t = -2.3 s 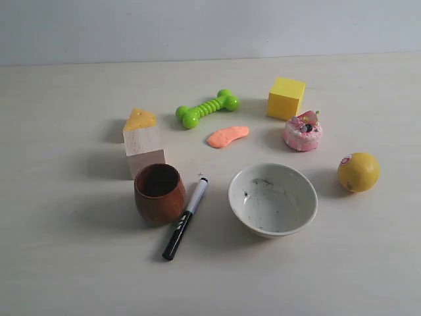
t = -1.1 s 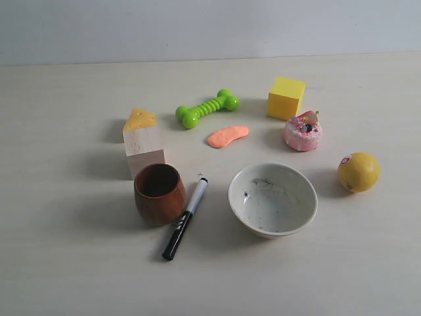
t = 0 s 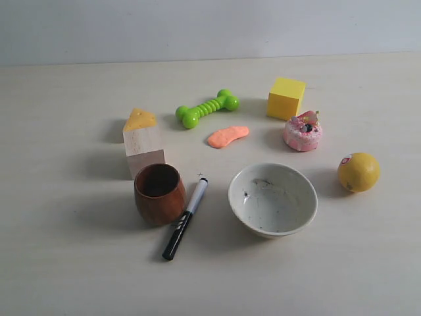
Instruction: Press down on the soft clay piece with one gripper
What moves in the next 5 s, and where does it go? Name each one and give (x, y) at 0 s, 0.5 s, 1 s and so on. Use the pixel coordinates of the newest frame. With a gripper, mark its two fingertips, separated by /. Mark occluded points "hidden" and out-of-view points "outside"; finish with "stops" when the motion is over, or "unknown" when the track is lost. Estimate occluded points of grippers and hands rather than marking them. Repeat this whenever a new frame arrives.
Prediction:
robot's left gripper: outside (86, 21)/(87, 21) (198, 88)/(198, 88) (236, 102)/(236, 102) (240, 122)/(241, 122) (249, 115)/(249, 115) (235, 115)/(235, 115) (230, 130)/(231, 130) (225, 126)/(226, 126) (230, 123)/(230, 124) (232, 124)/(232, 124)

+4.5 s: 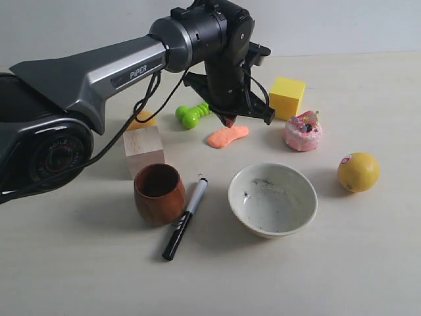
robot's left gripper: (230, 123)/(230, 124) (232, 124)/(232, 124) (231, 121)/(231, 121) (228, 127)/(228, 127) (231, 128)/(231, 129) (231, 135)/(232, 136) (231, 138)/(231, 138) (231, 143)/(232, 143) (232, 143)/(232, 143) (232, 142)/(232, 143) (234, 137)/(234, 137)

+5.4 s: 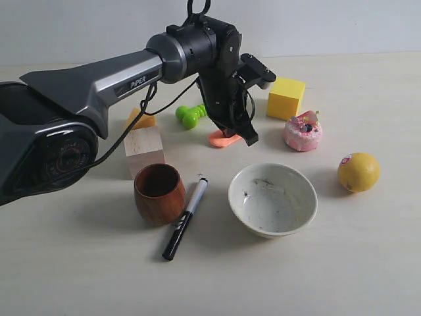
robot's left gripper: (233, 135)/(233, 136) (233, 133)/(233, 133) (232, 131)/(232, 132) (233, 132)/(233, 133) (229, 128)/(238, 138) (227, 117)/(228, 118) (235, 82)/(235, 82) (199, 29)/(199, 29) outside outside outside

